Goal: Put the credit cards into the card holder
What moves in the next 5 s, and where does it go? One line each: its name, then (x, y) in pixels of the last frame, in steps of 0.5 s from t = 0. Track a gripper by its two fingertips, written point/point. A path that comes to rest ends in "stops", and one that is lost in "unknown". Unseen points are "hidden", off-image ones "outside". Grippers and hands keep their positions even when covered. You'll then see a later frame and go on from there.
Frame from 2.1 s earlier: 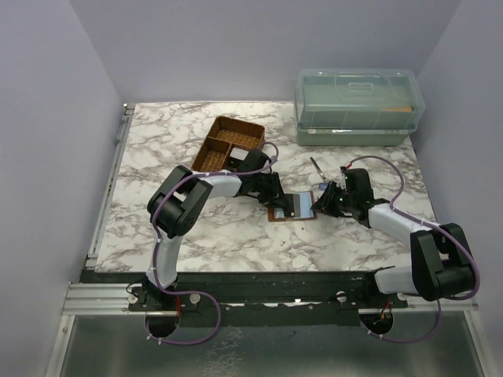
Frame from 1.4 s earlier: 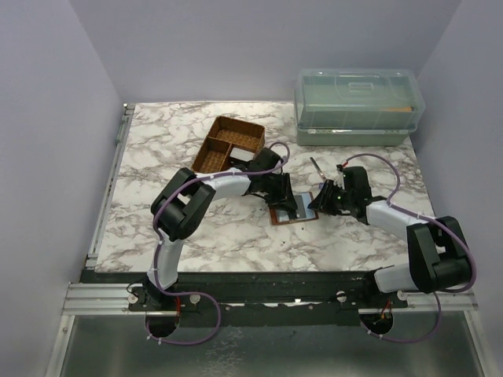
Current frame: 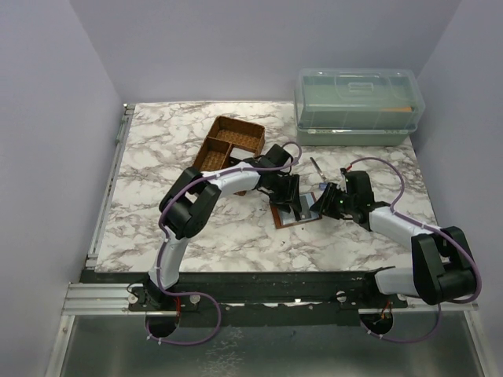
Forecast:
black credit card: (302, 208) (303, 207) (307, 208) (307, 208) (307, 208) (307, 207) (306, 206) (305, 205) (300, 203) (295, 202) (283, 207)
robot's left gripper: (291, 211)/(301, 210) (295, 209)/(303, 208) (296, 210)/(306, 210) (300, 207)/(302, 207) (302, 209)/(302, 209) (297, 213)/(297, 213) (296, 212)/(296, 212) (295, 211)/(295, 211) (295, 211)/(295, 211) (292, 213)/(295, 212) (280, 201)/(285, 200)
robot's right gripper: (311, 208)/(317, 210) (310, 209)/(314, 210) (309, 205)/(317, 208) (310, 205)/(317, 209) (308, 206)/(318, 210) (308, 205)/(317, 210) (308, 208)/(313, 210) (306, 204)/(311, 206) (298, 204)/(302, 206) (296, 206)/(301, 209) (285, 204)/(292, 207)

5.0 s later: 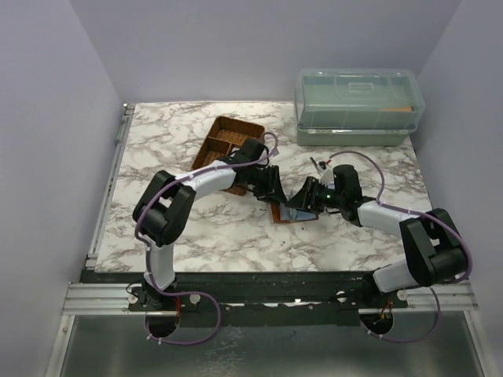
brown wicker basket: (227, 154) (228, 155) (229, 155) (228, 153) (227, 151) (231, 145) (234, 141) stops
silver-white credit card: (242, 155) (242, 155) (243, 156) (242, 154) (241, 151) (242, 146) (242, 143) stops
robot's left gripper: (281, 202)/(286, 201) (260, 172)/(269, 169) (241, 161)/(255, 151) (236, 165)/(246, 151) (235, 158)/(240, 150) (235, 152)/(237, 150) (234, 145)/(234, 145) (231, 138)/(231, 138) (229, 139)/(229, 139) (221, 137)/(221, 137) (227, 149)/(227, 149)
robot's right gripper: (286, 205)/(293, 207) (276, 207)/(286, 209) (298, 210)/(311, 212) (302, 213)/(315, 216) stops

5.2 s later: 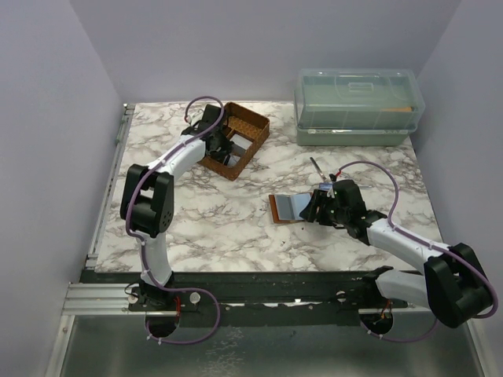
silver-white credit card: (240, 142) (241, 142) (242, 143) (242, 143) (242, 142) (243, 142) (243, 141) (242, 140) (240, 139) (234, 138) (231, 135)
robot's left gripper: (228, 152)/(229, 151) (228, 153)/(235, 147) (232, 151)/(241, 141) (237, 145)/(244, 137) (238, 148)/(244, 140) (239, 146)/(242, 142) (239, 145)/(241, 142) (239, 142)/(240, 142) (236, 137)/(236, 137) (228, 134)/(228, 134) (228, 133)/(228, 133)

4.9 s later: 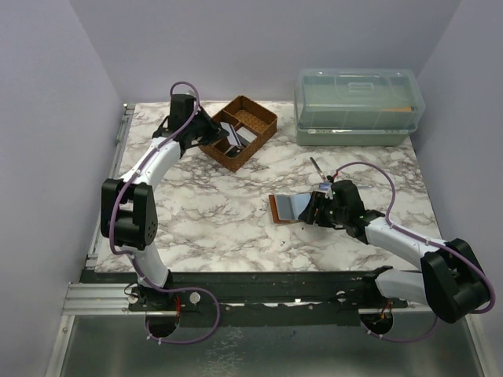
brown wicker basket: (238, 134) (238, 134) (238, 134) (235, 138) (226, 153) (228, 159) stops
silver-white credit card: (231, 134) (230, 137) (227, 141) (222, 141) (223, 144) (233, 155) (233, 160) (233, 160) (231, 158) (229, 153) (228, 156)
robot's left gripper: (227, 133)/(227, 133) (228, 131)/(228, 131) (224, 139)/(224, 139) (219, 136)/(219, 136) (222, 145)/(222, 145) (231, 153)/(231, 153) (230, 158)/(230, 158) (230, 159)/(230, 159) stops
robot's right gripper: (300, 216)/(312, 218) (275, 175)/(287, 177) (253, 134)/(265, 140) (244, 147)/(251, 149) (250, 159)/(251, 160) (246, 164)/(263, 164) (226, 160)/(245, 159) (227, 167)/(242, 167) (227, 167)/(239, 167) (233, 168)/(237, 168) (233, 171)/(245, 171)

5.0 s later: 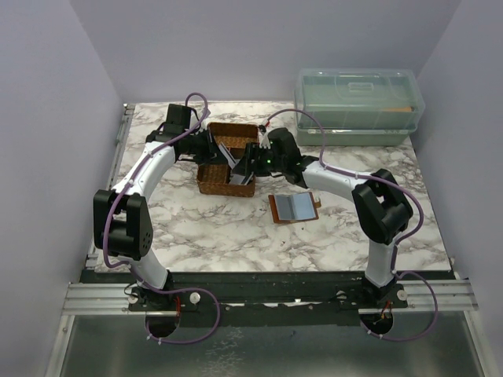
silver-white credit card: (228, 156) (227, 156) hidden hidden (228, 157) (284, 166) (300, 177) (302, 180) (292, 183) (287, 206) (286, 211)
robot's left gripper: (227, 161)/(227, 161) (226, 160)/(226, 160) (227, 160)/(227, 160) (227, 159)/(227, 159) (219, 150)/(232, 143) (266, 157)/(276, 152) (290, 172)/(294, 168) (300, 177)/(300, 176) (291, 180)/(291, 180) (286, 203)/(286, 203) (287, 209)/(287, 209)
robot's right gripper: (233, 171)/(245, 171) (231, 173)/(246, 168) (223, 169)/(239, 159) (227, 162)/(227, 162) (231, 164)/(231, 164) (284, 178)/(284, 178) (298, 190)/(298, 190) (299, 187)/(299, 187) (301, 192)/(307, 195) (304, 200)/(305, 200) (307, 205)/(307, 205)

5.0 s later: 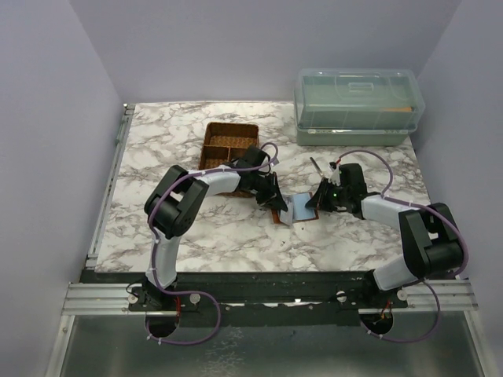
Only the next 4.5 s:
silver-white credit card: (286, 211) (287, 211) (289, 210) (292, 209) (291, 208) (292, 206) stops
robot's left gripper: (287, 209)/(287, 209) (288, 209)/(288, 209) (290, 207)/(290, 207) (292, 205)/(292, 205) (289, 203)/(289, 203) (290, 201)/(290, 201) (291, 202)/(291, 202) (295, 202)/(295, 202) (293, 205)/(298, 203) (286, 206)/(294, 204)

